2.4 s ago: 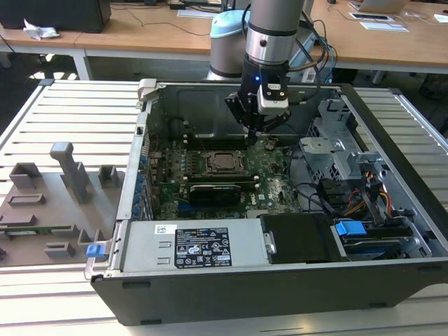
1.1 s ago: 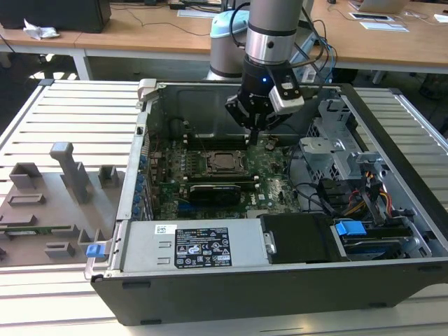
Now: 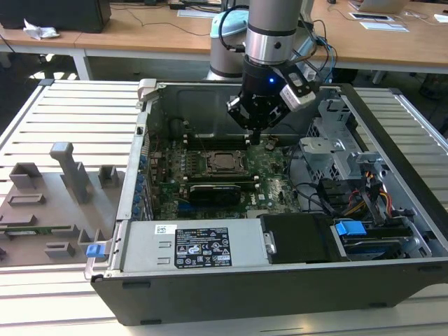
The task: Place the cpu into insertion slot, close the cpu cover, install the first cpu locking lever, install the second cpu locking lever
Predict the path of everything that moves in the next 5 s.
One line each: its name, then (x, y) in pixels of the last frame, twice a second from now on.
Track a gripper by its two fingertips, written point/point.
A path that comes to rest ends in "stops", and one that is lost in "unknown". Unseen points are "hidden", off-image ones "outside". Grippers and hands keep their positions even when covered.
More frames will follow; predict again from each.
gripper: (254, 143)/(254, 143) (255, 143)/(254, 143) (255, 143)/(255, 143) (255, 143)/(255, 143) (246, 143)/(246, 143) (236, 143)/(236, 143) (229, 143)/(229, 143) (220, 143)/(220, 143) (213, 143)/(213, 143) (209, 143)/(209, 143) (208, 142)/(208, 142)

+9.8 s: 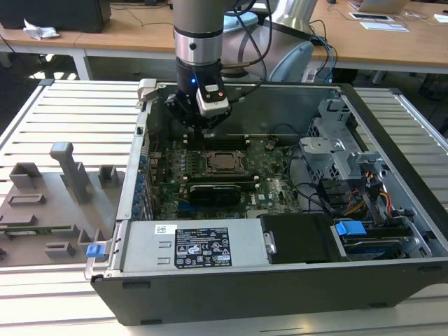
silver CPU locking lever: (200, 141) (200, 141) (200, 141) (200, 141) (200, 141) (201, 141) (203, 141) (210, 141) (221, 145) stops
gripper: (199, 141)/(199, 141) (199, 139)/(198, 139) (199, 139)/(198, 139) (194, 139)/(194, 139) (190, 138)/(189, 138) (190, 135)/(190, 135) (197, 135)/(196, 135) (202, 135)/(202, 135) (209, 135)/(209, 135) (212, 135)/(211, 135) (211, 139)/(211, 139)

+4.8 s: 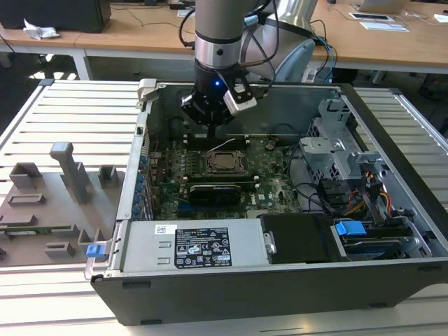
gripper: (211, 137)/(211, 137) (212, 141)/(212, 141) (214, 143)/(213, 143) (215, 143)/(215, 143) (218, 144)/(217, 144) (220, 145)/(220, 145) (226, 147)/(225, 147) (227, 148)/(227, 148) (228, 148)/(228, 148) (231, 150)/(230, 150) (231, 152)/(231, 152)

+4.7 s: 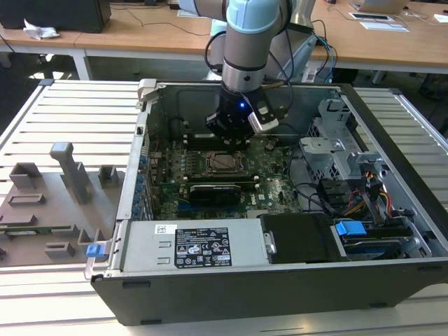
gripper: (231, 151)/(231, 151) (232, 150)/(231, 150) (232, 149)/(232, 149) (233, 154)/(232, 154) (233, 157)/(233, 157) (234, 161)/(233, 161) (234, 159)/(234, 159) (235, 152)/(235, 152) (236, 148)/(235, 148) (236, 145)/(236, 145) (237, 141)/(236, 141)

